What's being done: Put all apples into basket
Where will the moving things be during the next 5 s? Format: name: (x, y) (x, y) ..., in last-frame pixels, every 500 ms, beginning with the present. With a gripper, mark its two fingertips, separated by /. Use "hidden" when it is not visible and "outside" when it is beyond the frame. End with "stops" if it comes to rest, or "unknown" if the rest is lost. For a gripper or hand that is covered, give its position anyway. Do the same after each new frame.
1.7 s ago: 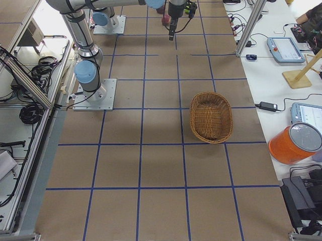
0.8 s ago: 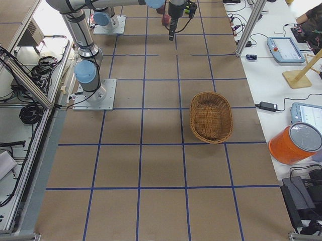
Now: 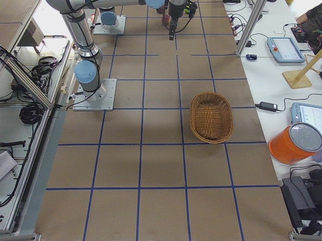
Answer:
red apple: (166, 20) hidden hidden hidden (175, 52) stops
robot's left gripper: (167, 12)/(164, 18) (166, 19)/(164, 24) (170, 19)/(169, 24) (174, 34)/(176, 38) (173, 50)/(176, 54) (177, 39)/(183, 43) (176, 15)/(179, 20) (170, 3)/(169, 8) (163, 2)/(160, 7) (161, 7)/(158, 12) (163, 7)/(161, 11)
robot's right gripper: (173, 31)/(171, 41) (173, 31)/(171, 41) (174, 31)/(171, 40) (173, 31)/(171, 41) (176, 36)/(173, 45) (181, 42)/(178, 52) (183, 37)/(183, 47) (177, 39)/(180, 47) (173, 45)/(176, 53) (173, 44)/(176, 53) (174, 48)/(177, 56)

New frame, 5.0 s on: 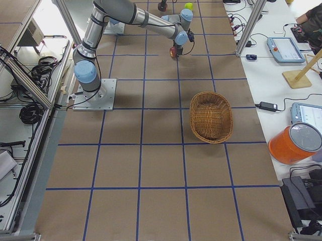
red apple: (175, 52) (176, 51) (188, 66) (200, 82) (204, 98) (207, 113) (211, 127) (211, 128) stops
dark purple apple: (162, 7) (170, 6) hidden hidden hidden hidden (174, 50) stops
robot's left gripper: (163, 7)/(161, 11) (171, 7)/(171, 11) (176, 22)/(178, 26) (175, 43)/(177, 48) (175, 44)/(177, 50) (181, 25)/(186, 29) (187, 4)/(187, 10) (190, 0)/(187, 6) (191, 4)/(187, 9) (191, 9)/(187, 14) (187, 7)/(185, 12)
robot's right gripper: (174, 48)/(177, 56) (177, 50)/(179, 56) (191, 57)/(192, 65) (202, 88)/(203, 97) (206, 117)/(208, 127) (210, 123)/(212, 132) (212, 123)/(213, 133) (210, 100)/(213, 112) (196, 60)/(200, 70) (181, 42)/(186, 50) (174, 38)/(179, 47)

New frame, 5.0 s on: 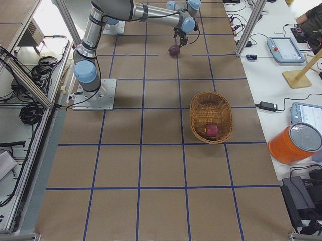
dark purple apple: (174, 50) (174, 50) (174, 50) (185, 53) (197, 66) (205, 95) (207, 110) (208, 115) stops
green apple: hidden hidden (176, 10) hidden hidden (173, 50) stops
robot's left gripper: (187, 7)/(185, 11) (180, 8)/(181, 12) (176, 13)/(178, 16) (177, 21)/(180, 25) (174, 41)/(176, 46) (173, 52)/(174, 57) (174, 41)/(175, 47) (165, 17)/(165, 24) outside/(161, 2) outside outside
robot's right gripper: (174, 39)/(179, 48) (172, 44)/(176, 53) (172, 48)/(176, 56) (179, 47)/(182, 54) (199, 60)/(200, 68) (207, 92)/(208, 101) (207, 110)/(209, 119) (208, 111)/(210, 123) (206, 86)/(209, 98) (191, 47)/(194, 57) (177, 40)/(181, 49)

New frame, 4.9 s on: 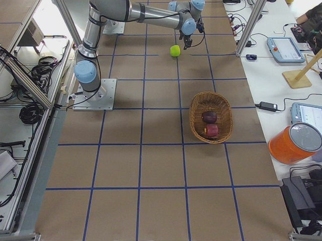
green apple: (175, 51) (175, 51) (174, 51) (174, 51) (184, 50) (194, 55) (200, 79) (207, 104) (205, 105) (204, 106) (202, 106)
robot's right gripper: (179, 40)/(183, 49) (174, 43)/(178, 52) (173, 48)/(177, 57) (175, 49)/(179, 57) (187, 46)/(189, 54) (206, 65)/(207, 74) (210, 91)/(211, 101) (209, 99)/(210, 109) (210, 92)/(211, 104) (198, 61)/(199, 72) (184, 34)/(183, 45)

